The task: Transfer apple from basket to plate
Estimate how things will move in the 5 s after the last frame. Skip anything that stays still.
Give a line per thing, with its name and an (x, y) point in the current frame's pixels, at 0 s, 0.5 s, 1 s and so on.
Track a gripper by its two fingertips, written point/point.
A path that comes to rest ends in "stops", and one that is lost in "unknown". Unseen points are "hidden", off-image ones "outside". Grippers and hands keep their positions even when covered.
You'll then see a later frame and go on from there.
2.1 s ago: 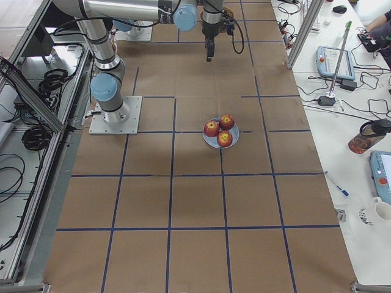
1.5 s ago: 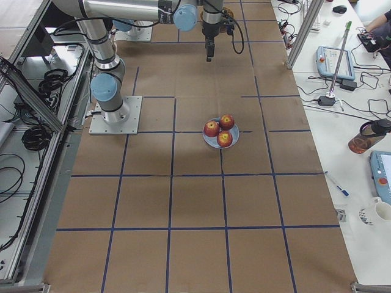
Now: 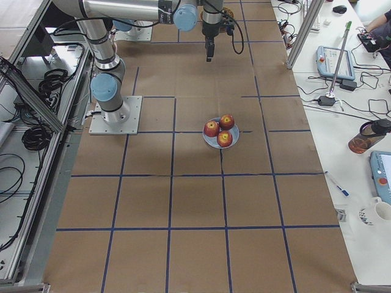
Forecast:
robot's left gripper: outside outside outside outside/(201, 2) (208, 2)/(204, 9) (217, 6)/(213, 13) (221, 12)/(217, 19) (219, 18)/(216, 24) (218, 22)/(216, 26) (221, 18)/(219, 22) (223, 34)/(222, 38)

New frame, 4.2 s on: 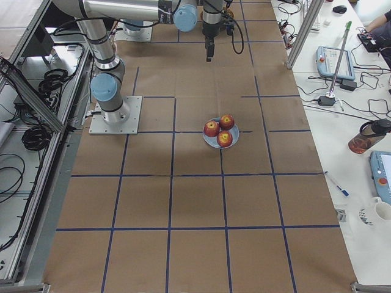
red-yellow apple: hidden hidden hidden (219, 55) (217, 63) stops
robot's left gripper: (219, 20)/(217, 24) (223, 21)/(221, 25) (222, 43)/(221, 48) (220, 60)/(219, 66) (218, 63)/(217, 69) (220, 56)/(218, 66) (219, 24)/(216, 34) outside outside stops
robot's right gripper: (207, 49)/(209, 61) (207, 49)/(208, 61) (207, 49)/(208, 61) (208, 49)/(209, 61) (208, 49)/(209, 61) (208, 49)/(209, 61) (208, 49)/(209, 61) (208, 49)/(209, 61) (213, 41)/(214, 52) (217, 37)/(218, 47) (217, 44)/(217, 54)

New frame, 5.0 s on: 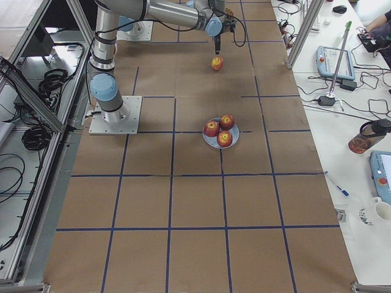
red-yellow apple: (217, 63) (217, 63) (217, 63) (219, 60) (224, 59) (228, 69) (226, 88) (223, 108) (221, 123) stops
robot's right gripper: (217, 45)/(217, 54) (217, 53)/(217, 63) (218, 60)/(218, 70) (220, 63)/(220, 69) (225, 57)/(226, 62) (230, 73)/(231, 79) (220, 106)/(222, 114) (219, 120)/(221, 129) (220, 123)/(222, 131) (221, 123)/(223, 132) (223, 117)/(227, 131)

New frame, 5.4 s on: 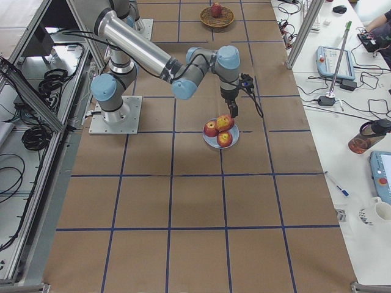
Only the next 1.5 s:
robot's right gripper: (228, 103)/(233, 117) (225, 71)/(228, 86) (214, 47)/(215, 61) (210, 41)/(211, 54)

